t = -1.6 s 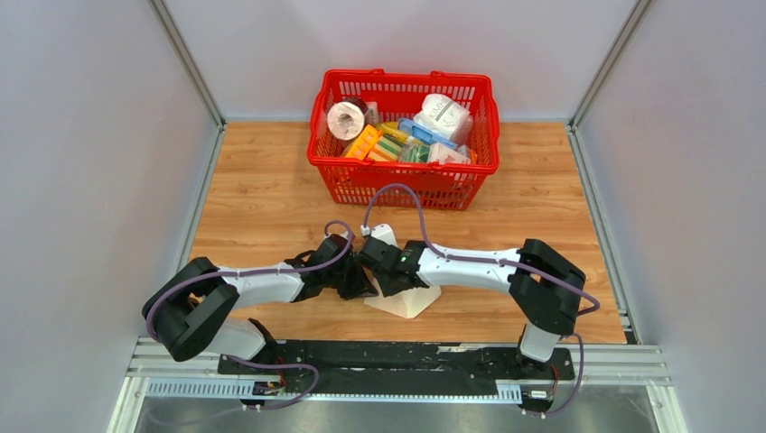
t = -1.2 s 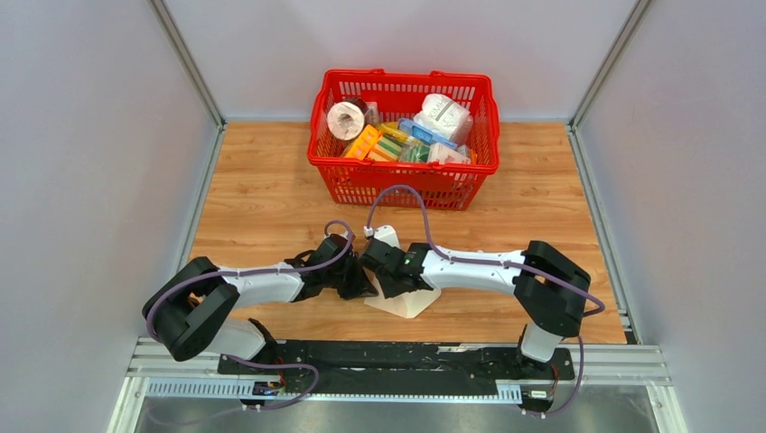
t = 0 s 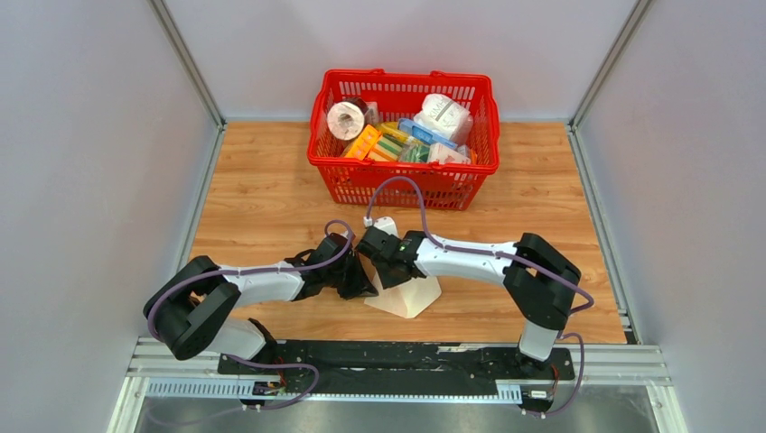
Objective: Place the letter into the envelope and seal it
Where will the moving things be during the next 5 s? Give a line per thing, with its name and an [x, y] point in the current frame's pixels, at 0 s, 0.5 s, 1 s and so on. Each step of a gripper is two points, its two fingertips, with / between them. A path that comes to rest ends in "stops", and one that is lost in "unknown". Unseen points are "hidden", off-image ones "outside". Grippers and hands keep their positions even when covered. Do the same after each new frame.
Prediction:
tan paper envelope: [403, 285] [403, 285] [404, 285] [406, 277] [407, 262] [402, 288] stops
robot's left gripper: [376, 292]/[376, 292] [376, 292]/[376, 292] [376, 292]/[376, 292] [375, 288]/[378, 288] [375, 259]/[381, 259] [373, 277]/[378, 277] [376, 275]/[382, 276] [384, 266]/[392, 278] [390, 270]/[397, 284] [393, 274]/[399, 287] [395, 278]/[395, 278]
robot's right gripper: [389, 280]/[395, 278] [395, 273]/[400, 272] [399, 272]/[405, 270] [408, 262]/[414, 261] [409, 244]/[415, 243] [405, 261]/[411, 260] [411, 259]/[417, 259] [401, 271]/[406, 272] [396, 272]/[401, 273] [391, 270]/[396, 272] [389, 270]/[394, 272]

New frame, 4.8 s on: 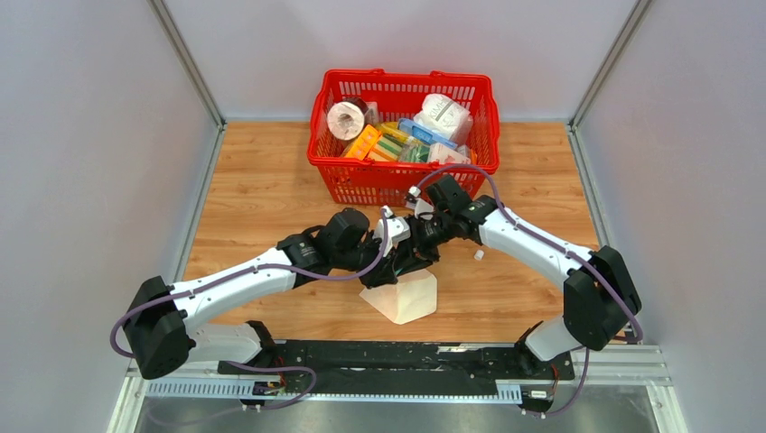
white and green glue stick: [401, 268] [401, 268] [401, 267] [403, 265] [403, 264] [403, 264] [403, 264] [402, 263] [399, 266] [388, 273] [378, 280]
robot's right gripper: [389, 271]/[394, 272] [389, 268]/[398, 271] [394, 263]/[403, 265] [398, 249]/[405, 251] [402, 251]/[409, 253] [401, 257]/[410, 259] [402, 260]/[405, 261] [397, 263]/[400, 264] [397, 255]/[416, 260] [452, 284]/[452, 284] [453, 321]/[453, 321]

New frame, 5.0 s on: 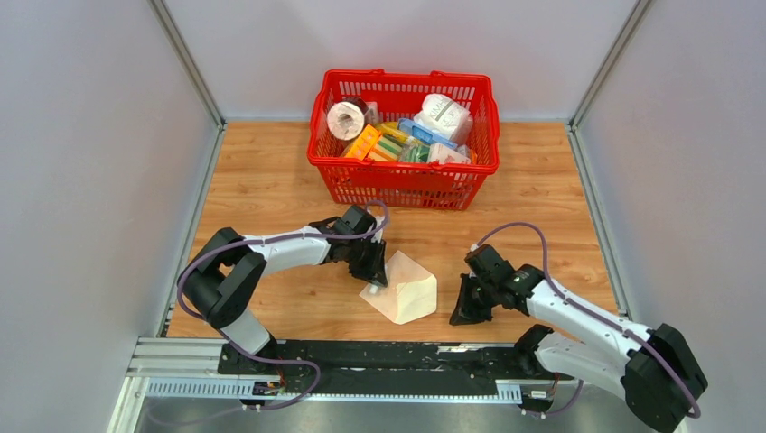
robot's right gripper: [451, 321]/[451, 321] [438, 311]/[438, 311] [424, 293]/[424, 293] [410, 286]/[410, 286] [402, 285]/[402, 285] [403, 279]/[403, 279] [411, 274]/[411, 274] [397, 290]/[397, 290] stops

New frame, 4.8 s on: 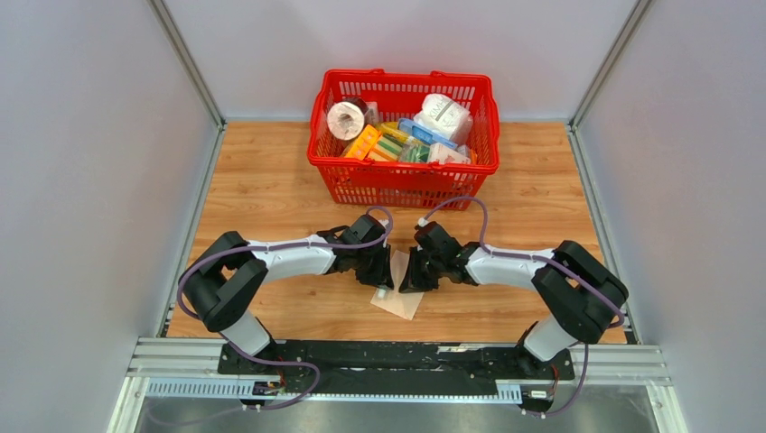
robot's right gripper: [400, 290]/[400, 290] [401, 296]/[401, 296] [398, 304]/[398, 304] [394, 311]/[394, 311] [388, 313]/[388, 313] [414, 296]/[414, 296] [412, 291]/[412, 291] [413, 281]/[413, 281] [415, 277]/[415, 277] [411, 275]/[411, 275] [413, 271]/[413, 271]

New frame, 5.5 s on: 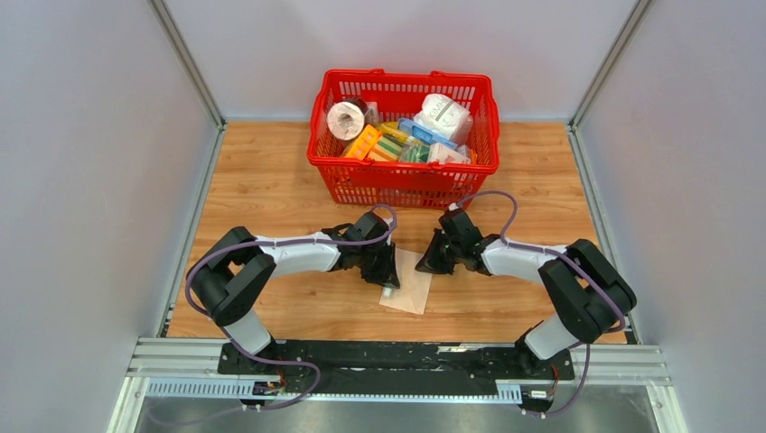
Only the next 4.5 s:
white and green glue stick: [389, 285] [388, 285] [395, 265] [401, 266] [399, 266] [397, 262] [396, 258] [393, 255] [388, 251] [384, 248]
robot's left gripper: [394, 286]/[397, 286] [393, 286]/[397, 286] [403, 267]/[406, 268] [412, 267]/[413, 269] [410, 266]/[412, 267] [407, 258]/[409, 260] [406, 257]/[408, 258] [401, 265]/[401, 268] [401, 245]/[402, 247] [392, 244]/[395, 246]
robot's right gripper: [417, 266]/[417, 266] [413, 249]/[415, 250] [419, 227]/[431, 231] [399, 234]/[411, 235] [393, 240]/[404, 239] [393, 239]/[406, 239] [394, 236]/[398, 235] [382, 244]/[382, 241] [384, 227]/[399, 220] [382, 223]/[398, 223]

